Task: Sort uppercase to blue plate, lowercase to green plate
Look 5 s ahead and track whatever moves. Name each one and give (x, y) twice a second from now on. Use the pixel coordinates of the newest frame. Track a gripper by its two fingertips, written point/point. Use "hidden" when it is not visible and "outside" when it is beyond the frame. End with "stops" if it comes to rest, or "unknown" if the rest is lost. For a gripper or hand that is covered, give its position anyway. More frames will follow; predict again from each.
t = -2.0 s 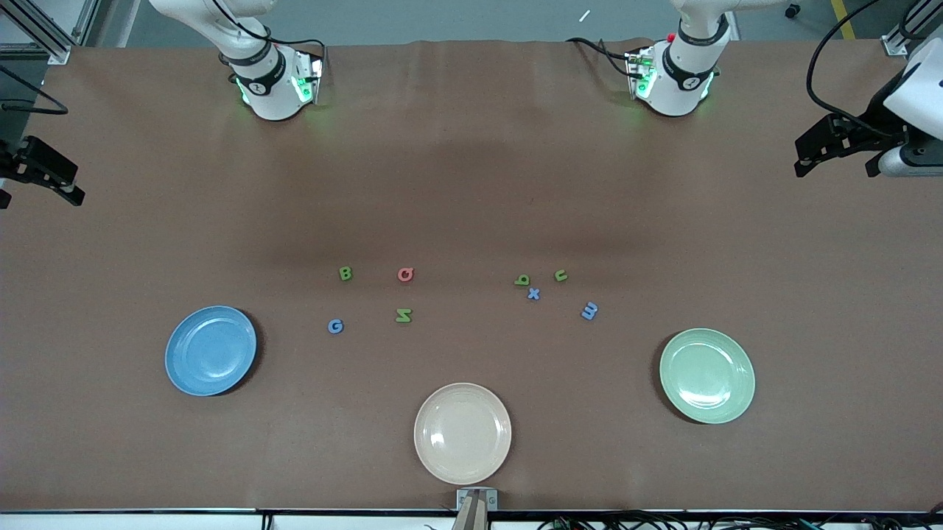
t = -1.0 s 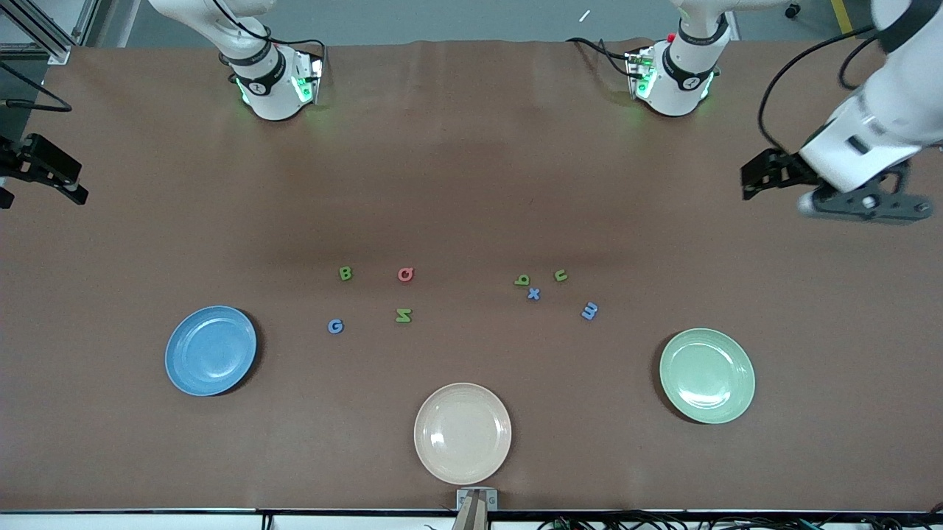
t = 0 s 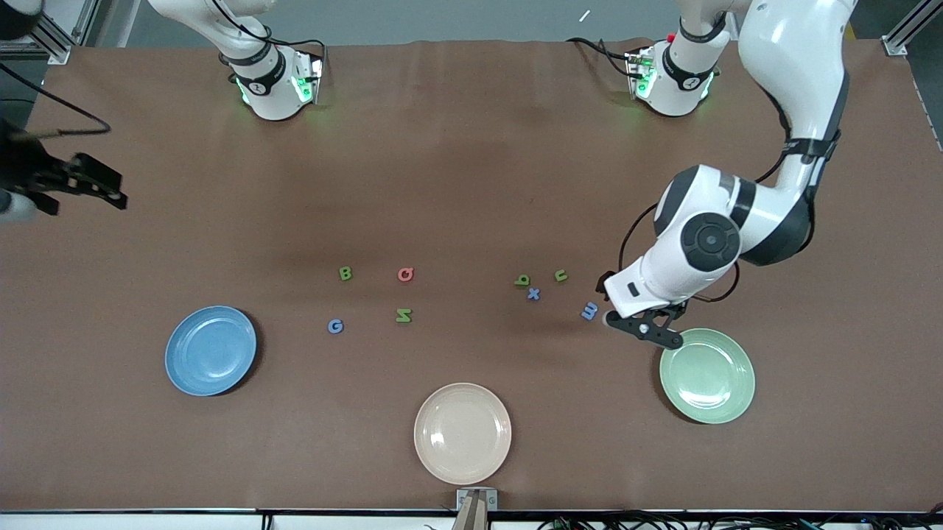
robot's left gripper: (608, 298)/(651, 313) (586, 302)/(620, 317) (577, 307)/(605, 320) (577, 308)/(600, 318) (580, 308)/(598, 316) (591, 317)/(601, 322) (650, 347)/(663, 351) (694, 358)/(706, 363) (707, 363)/(719, 367) (710, 371)/(729, 378) (681, 364)/(724, 377)
robot's right gripper: (61, 210)/(123, 204) (122, 257)/(176, 251) (170, 298)/(219, 290) (236, 320)/(279, 315) (283, 331)/(323, 332) (310, 330)/(348, 333) (321, 325)/(357, 327) (328, 326)/(349, 328) (330, 327)/(344, 328) (300, 346)/(314, 347) (217, 363)/(232, 361)

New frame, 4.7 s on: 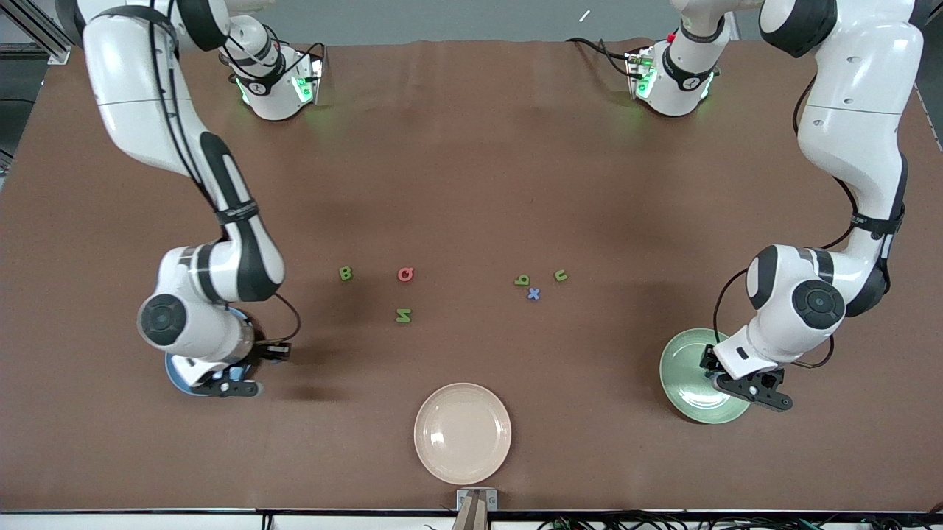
robot's left gripper: (710, 375)/(740, 385) (658, 358)/(700, 367) (590, 326)/(630, 325) (551, 296)/(583, 288) (553, 282)/(580, 272) (554, 281)/(578, 273) (553, 280)/(575, 273) (560, 282)/(570, 279) (587, 315)/(597, 311) (646, 346)/(658, 343) (680, 361)/(692, 359)
robot's right gripper: (270, 356)/(285, 356) (197, 363)/(212, 360) (177, 354)/(196, 350) (195, 353)/(227, 345) (241, 330)/(274, 323) (290, 313)/(322, 303) (310, 295)/(340, 285) (327, 281)/(356, 271) (332, 280)/(356, 273) (340, 278)/(350, 275) (316, 302)/(326, 300)

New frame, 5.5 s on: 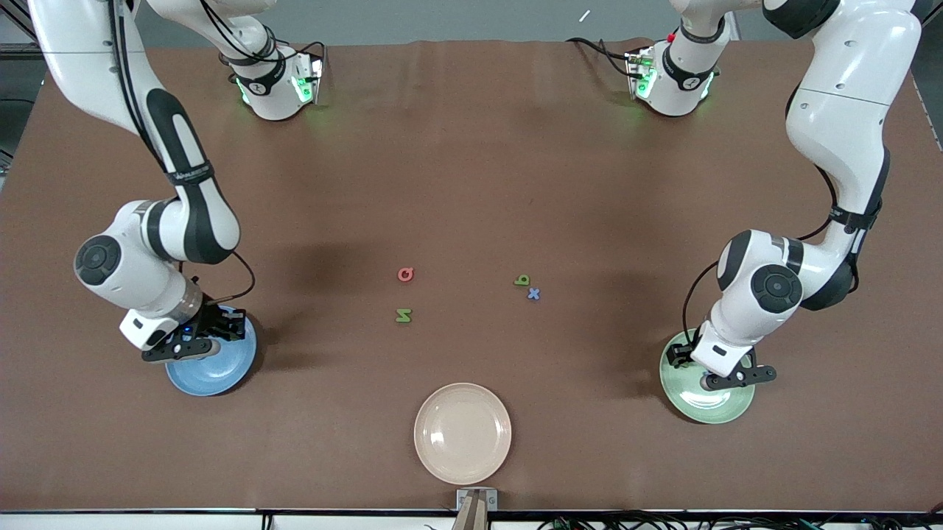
red uppercase letter Q: (405, 274) (405, 274) (405, 274) (405, 274) (405, 274) (405, 274) (405, 274) (405, 275) (404, 278) (336, 313) hidden
robot's left gripper: (677, 365)/(706, 360) (627, 354)/(664, 348) (571, 332)/(606, 330) (540, 311)/(570, 312) (524, 300)/(552, 301) (523, 298)/(549, 298) (523, 295)/(543, 295) (532, 300)/(543, 300) (584, 343)/(595, 341) (652, 376)/(664, 375) (700, 383)/(713, 382)
robot's right gripper: (230, 338)/(241, 336) (217, 352)/(236, 348) (240, 340)/(270, 334) (319, 303)/(350, 303) (377, 274)/(406, 279) (388, 270)/(416, 276) (389, 273)/(416, 278) (399, 273)/(413, 275) (393, 278)/(407, 280) (331, 317)/(347, 318) (260, 342)/(276, 341)

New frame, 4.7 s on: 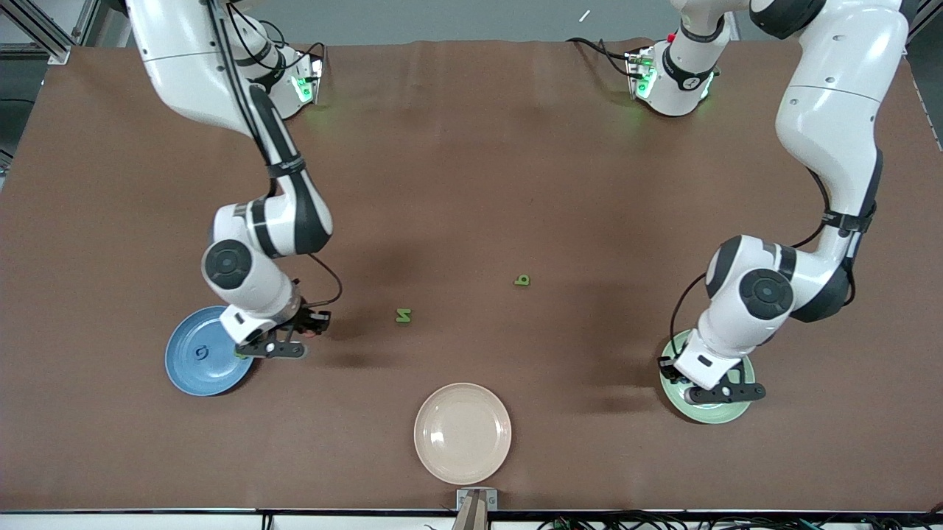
red uppercase letter Q: (301, 328) hidden hidden (217, 344) hidden (217, 344) (217, 344) (217, 344) (217, 344) (217, 344) hidden
robot's left gripper: (674, 380)/(686, 380) (699, 382)/(712, 382) (682, 380)/(718, 381) (616, 361)/(647, 358) (550, 330)/(578, 325) (522, 299)/(547, 298) (514, 290)/(537, 291) (510, 285)/(532, 286) (511, 282)/(531, 284) (514, 283)/(528, 284) (537, 314)/(552, 313)
robot's right gripper: (301, 330)/(317, 331) (226, 349)/(242, 347) (187, 346)/(203, 343) (190, 351)/(228, 344) (220, 358)/(258, 349) (264, 345)/(303, 342) (326, 328)/(365, 330) (367, 319)/(404, 322) (384, 313)/(416, 316) (393, 315)/(407, 317) (353, 336)/(367, 338)

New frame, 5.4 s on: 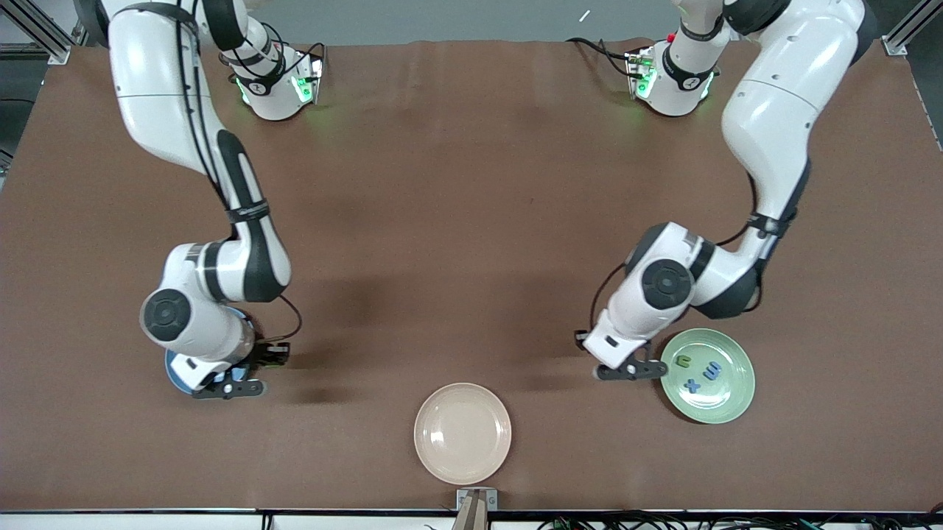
robot's left gripper: (591, 350)/(607, 349) (675, 373)/(692, 373) (701, 356)/(717, 357) (700, 351)/(718, 351) (695, 354)/(741, 357) (743, 336)/(798, 334) (784, 287)/(848, 279) (782, 233)/(844, 221) (785, 200)/(850, 191) (782, 176)/(845, 167) (779, 166)/(840, 158)
robot's right gripper: (265, 362)/(280, 360) (212, 350)/(226, 347) (214, 334)/(232, 331) (188, 354)/(228, 346) (144, 355)/(190, 343) (83, 305)/(132, 293) (66, 243)/(121, 237) (63, 217)/(122, 212) (73, 210)/(132, 205) stops

